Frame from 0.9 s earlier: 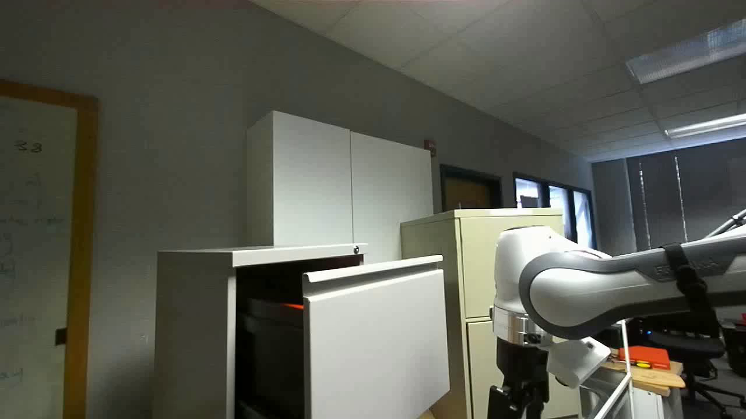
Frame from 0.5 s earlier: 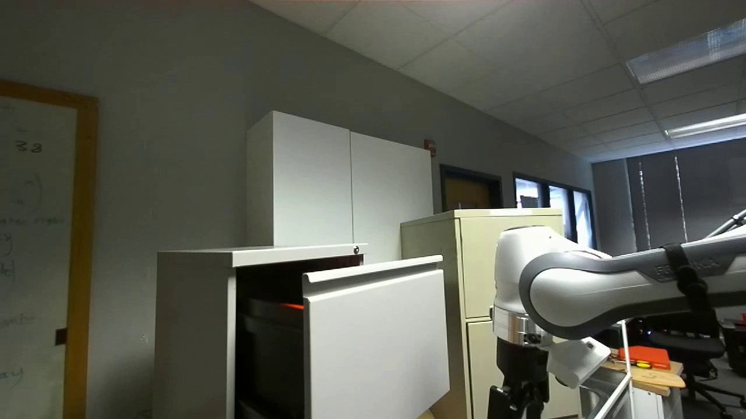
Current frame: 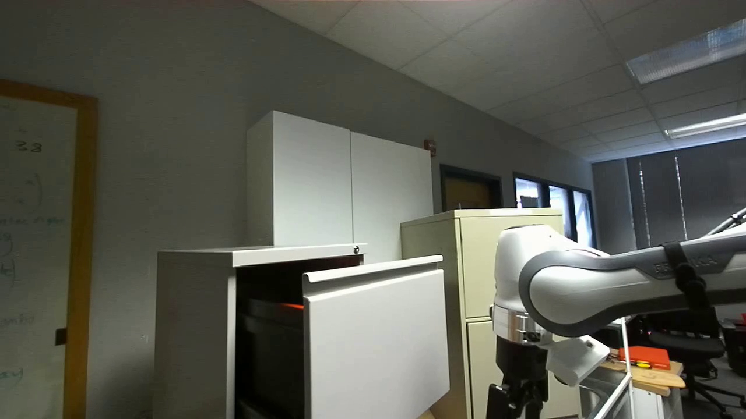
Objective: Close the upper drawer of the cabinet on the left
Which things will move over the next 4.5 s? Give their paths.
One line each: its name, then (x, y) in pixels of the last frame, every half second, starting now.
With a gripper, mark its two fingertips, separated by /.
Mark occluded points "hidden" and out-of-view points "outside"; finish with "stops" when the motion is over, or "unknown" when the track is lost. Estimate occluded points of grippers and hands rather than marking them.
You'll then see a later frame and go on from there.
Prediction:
white upper cabinet drawer: (350, 345) (350, 345) (350, 345) (348, 345) (345, 344) (340, 343) (324, 341) (312, 339) (305, 337) (302, 336)
gripper: outside (493, 387)/(467, 398) (445, 335)/(433, 338) (410, 290)/(409, 290) (401, 274)/(401, 274) (387, 275)/(387, 275) (360, 274)/(360, 274) (337, 276)/(337, 275) (327, 275)/(326, 275) (322, 275)/(321, 275)

